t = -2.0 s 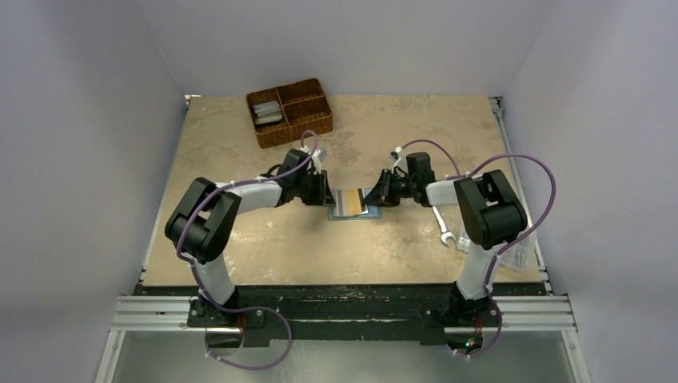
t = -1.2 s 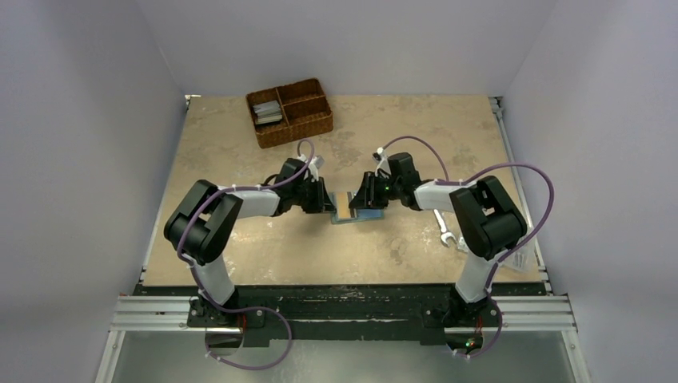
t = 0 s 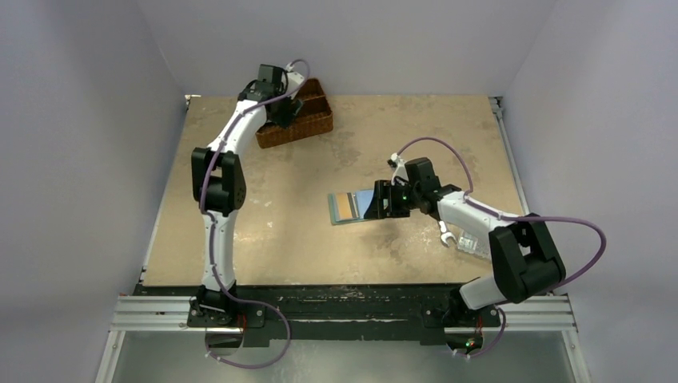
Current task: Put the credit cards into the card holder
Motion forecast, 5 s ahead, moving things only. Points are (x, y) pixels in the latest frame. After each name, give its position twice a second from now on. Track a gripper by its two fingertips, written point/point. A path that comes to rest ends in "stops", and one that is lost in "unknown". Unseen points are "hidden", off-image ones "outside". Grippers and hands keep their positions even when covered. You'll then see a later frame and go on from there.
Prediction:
brown wicker basket: (289, 111) (289, 111) (290, 111) (298, 115) (307, 120) stops
robot's left gripper: (266, 109)/(285, 122) (258, 107)/(275, 118) (261, 106)/(278, 121) (263, 110)/(279, 127) (290, 122)/(308, 138) (281, 123)/(299, 139) (278, 124)/(295, 139) (286, 127)/(295, 135) (290, 126)/(295, 130) (291, 127)/(295, 130) (289, 123)/(290, 123)

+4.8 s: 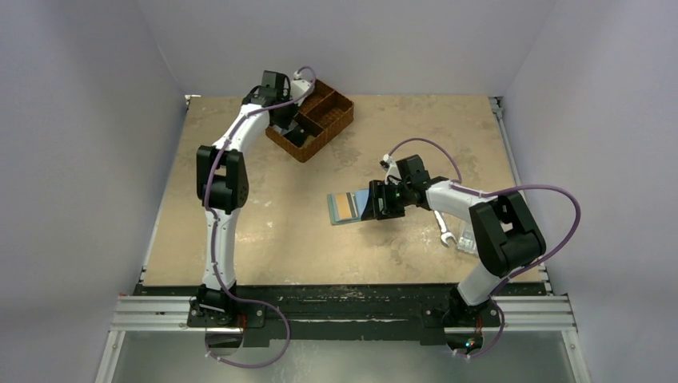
silver card with black stripe: (290, 124) hidden hidden hidden (350, 161) (352, 168) (350, 189) (348, 208) (350, 213) (354, 211) (356, 206)
robot's left gripper: (289, 123)/(290, 124) (288, 122)/(289, 122) (277, 84)/(278, 85) (302, 107)/(303, 107) (334, 152)/(335, 152) (343, 169)/(343, 169) (350, 182)/(350, 182) (347, 204)/(348, 203) (349, 209)/(350, 208) (354, 206)/(355, 205) (354, 200)/(355, 199)
robot's right gripper: (362, 217)/(377, 217) (362, 217)/(377, 217) (362, 213)/(377, 212) (348, 177)/(361, 177) (353, 164)/(355, 168) (360, 164)/(360, 164) (358, 183)/(360, 184) (371, 203)/(373, 203) stops

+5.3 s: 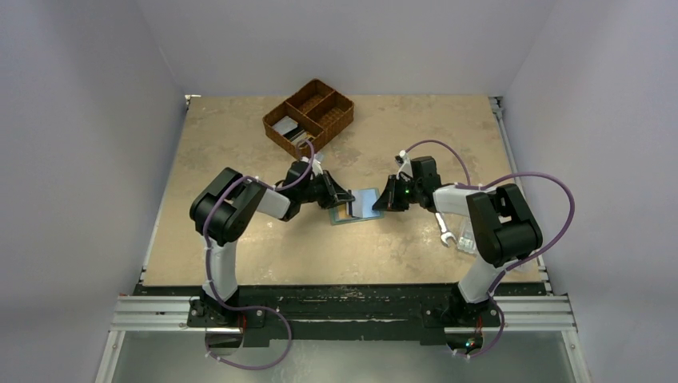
teal card holder: (356, 206) (359, 208) (360, 208) (361, 207) (362, 207) (357, 208) (351, 210) (345, 211) (337, 212) stops
gold credit card: (344, 206) (347, 211) (348, 210) (350, 209) (350, 208) (346, 208) (339, 208) (333, 209) (325, 210) hidden hidden
silver card with black stripe: (356, 204) (359, 206) (358, 206) (360, 205) (361, 206) (358, 207) (352, 209) (346, 210) (338, 211) stops
robot's left gripper: (353, 198)/(354, 197) (358, 200)/(358, 200) (355, 199)/(356, 199) (358, 200)/(359, 199) (362, 199)/(370, 194) (353, 201)/(368, 197) (354, 203)/(371, 202) (348, 203)/(370, 205) (342, 203)/(360, 200) (345, 209)/(359, 206) (341, 205)/(359, 204)
robot's right gripper: (374, 207)/(374, 207) (374, 208)/(374, 208) (373, 208)/(374, 208) (373, 208)/(374, 208) (379, 205)/(381, 205) (380, 208)/(382, 208) (379, 206)/(381, 207) (378, 206)/(380, 206) (369, 204)/(371, 205) (353, 210)/(354, 210) (352, 212)/(353, 212)

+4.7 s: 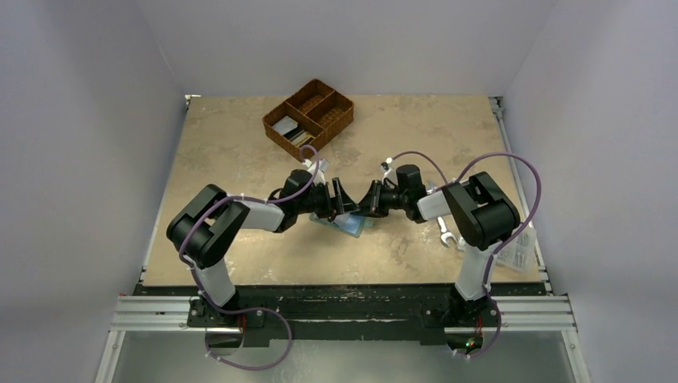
robot's left gripper: (344, 210)/(359, 207) (337, 202)/(356, 203) (337, 211)/(356, 214) (334, 211)/(355, 216) (334, 211)/(353, 216) (345, 220)/(363, 225) (339, 204)/(361, 209) (320, 147)/(344, 155) (292, 125)/(315, 134) (286, 123)/(303, 131) (286, 129)/(298, 136)
robot's right gripper: (352, 211)/(353, 212) (352, 212)/(353, 212) (352, 212)/(353, 213) (362, 217)/(365, 217) stops

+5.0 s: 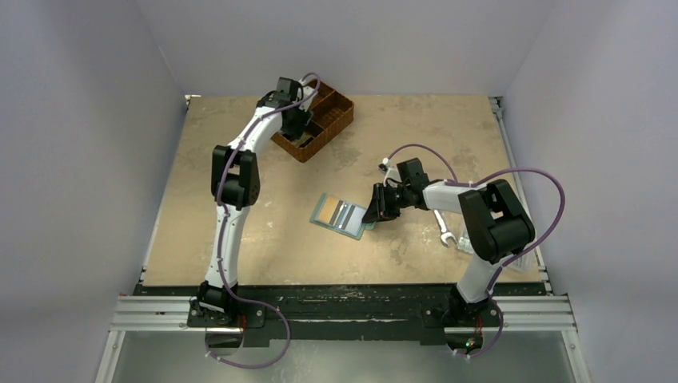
robot's left gripper: (285, 129)/(298, 136) (292, 132)/(296, 134) (286, 127)/(302, 136) (283, 125)/(303, 137) (277, 122)/(298, 134) (288, 127)/(297, 132) (291, 127)/(295, 129) (289, 117)/(290, 118) (286, 119)/(287, 119) stops

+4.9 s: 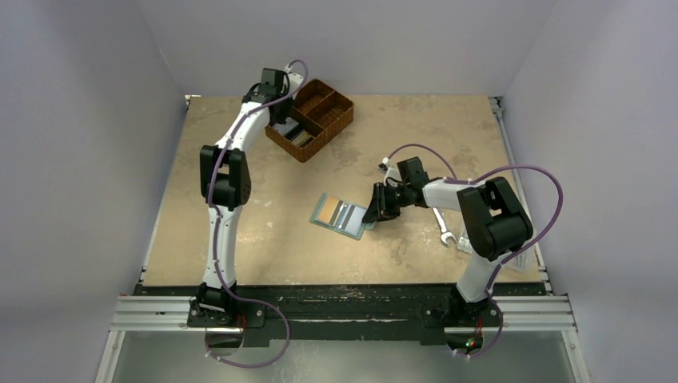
silver card with black stripe: (286, 127) (286, 128) hidden (288, 125) (286, 122) (282, 117) (282, 95) (317, 108) (340, 130) (340, 137) (339, 141)
robot's left gripper: (279, 117)/(283, 119) (277, 122)/(295, 132) (284, 124)/(295, 130) (287, 124)/(291, 126) (287, 119)/(288, 120) (283, 114)/(285, 114) (270, 85)/(272, 85) (304, 97)/(304, 97) (332, 126)/(332, 126) (330, 129)/(330, 129) (332, 141)/(328, 139)
robot's right gripper: (363, 220)/(367, 221) (363, 220)/(367, 221) (363, 220)/(366, 221) (363, 220)/(366, 221) (363, 220)/(366, 221) (363, 220)/(367, 221) (366, 204)/(370, 204) (346, 155)/(358, 154) (343, 148)/(348, 148) (344, 145)/(344, 145) (345, 151)/(345, 151)

